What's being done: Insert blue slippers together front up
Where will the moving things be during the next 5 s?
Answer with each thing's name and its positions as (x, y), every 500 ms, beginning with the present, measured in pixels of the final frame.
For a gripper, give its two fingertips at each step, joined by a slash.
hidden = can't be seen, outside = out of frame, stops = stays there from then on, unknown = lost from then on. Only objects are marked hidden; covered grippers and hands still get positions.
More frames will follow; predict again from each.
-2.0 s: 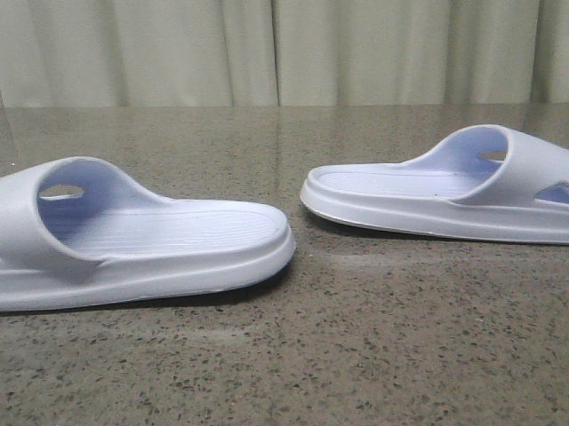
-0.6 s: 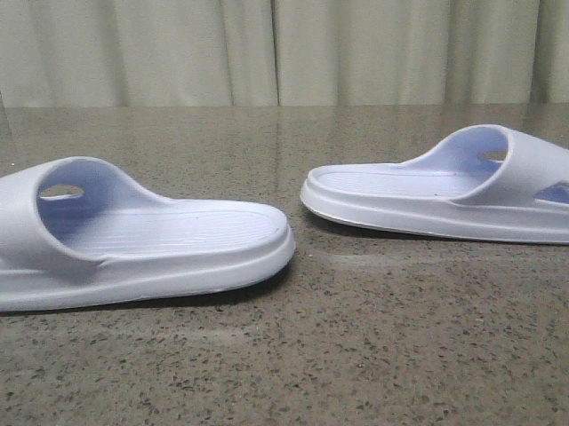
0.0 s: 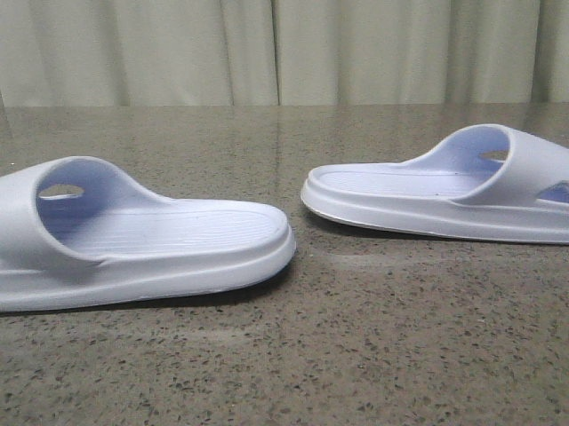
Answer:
pale blue slipper: (124, 241) (124, 241) (124, 241) (124, 241) (124, 241) (124, 241) (124, 241) (124, 241) (127, 241) (129, 231) (129, 214)

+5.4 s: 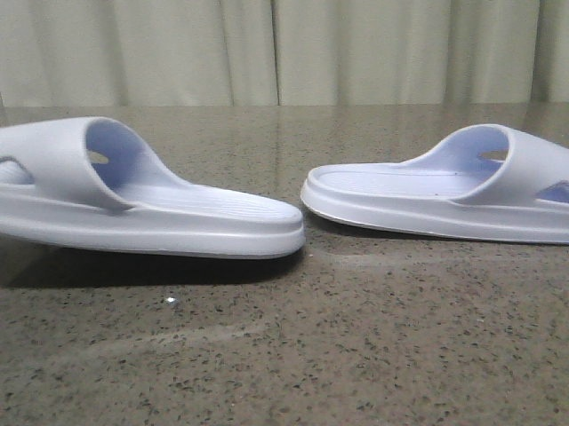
pale blue slipper: (130, 201) (130, 89) (130, 90) (130, 90) (130, 91) (130, 91) (130, 90) (131, 88) (131, 87) (131, 88) (132, 80)
pale blue slipper: (455, 190) (455, 190) (455, 190) (455, 190) (454, 190) (451, 190) (448, 189) (446, 188) (451, 156) (469, 78) (401, 2)

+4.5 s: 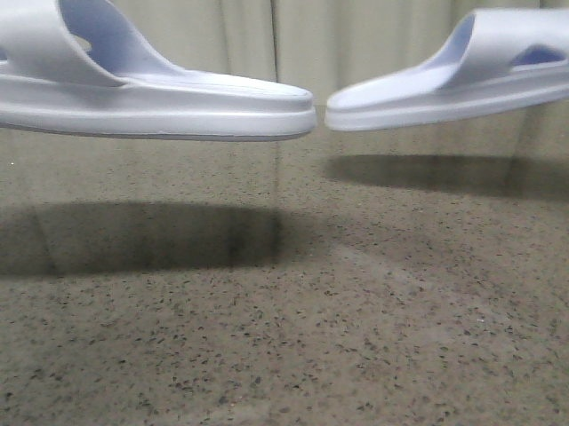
pale blue slipper: (131, 88) (132, 80) (139, 90) (169, 69) (204, 68) (224, 60) (229, 54) (207, 64) (201, 67) (219, 52) (229, 48)
pale blue slipper: (469, 76) (400, 0) (382, 7) (369, 14) (380, 16) (389, 14) (393, 12) (381, 23) (378, 30) (375, 15) (379, 8)
left gripper: outside outside outside outside (27, 4)/(22, 39) (42, 1)/(36, 25) (48, 0)/(42, 19) (43, 0)/(37, 21) (42, 0)/(37, 26) (50, 0)/(44, 26) (59, 5)/(51, 34)
right gripper: outside outside outside outside outside outside outside (526, 0)/(539, 9) (518, 4)/(533, 24) outside outside

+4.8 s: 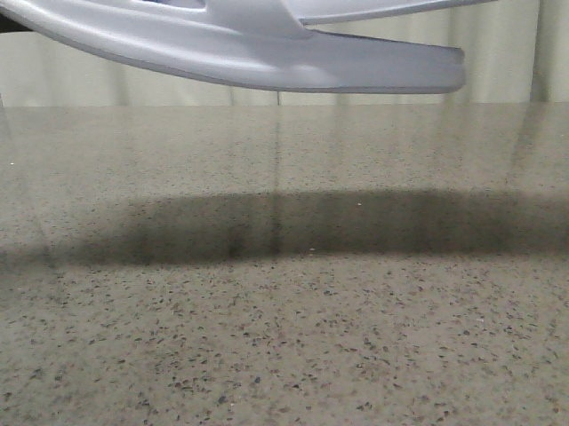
pale blue slipper: (233, 40) (223, 60) (228, 119) (236, 160) (237, 177) (235, 186) (235, 192) stops
pale blue slipper: (373, 3) (388, 17) (391, 75) (390, 117) (387, 138) (383, 145) stops
left gripper: (55, 0)/(49, 25) (64, 12)/(56, 50) (94, 69)/(84, 105) (116, 115)/(104, 146) (128, 114)/(103, 170) (117, 107)/(79, 172) (90, 112)/(45, 160) outside outside outside outside

